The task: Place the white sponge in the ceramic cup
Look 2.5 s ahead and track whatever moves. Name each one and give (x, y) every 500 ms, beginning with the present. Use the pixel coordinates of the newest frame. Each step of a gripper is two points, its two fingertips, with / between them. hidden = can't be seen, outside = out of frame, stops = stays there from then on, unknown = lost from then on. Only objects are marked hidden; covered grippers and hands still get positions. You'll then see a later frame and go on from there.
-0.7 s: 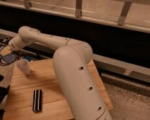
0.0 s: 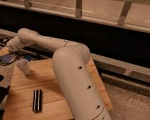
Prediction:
pale blue-white sponge: (7, 59) (16, 60) (19, 61) (22, 63) (22, 63) (22, 64)
robot's right gripper: (3, 52)/(4, 52) (14, 54)/(14, 53) (22, 56)/(23, 56) (19, 55)/(19, 55) (19, 56)/(21, 55) (16, 59)/(23, 54)

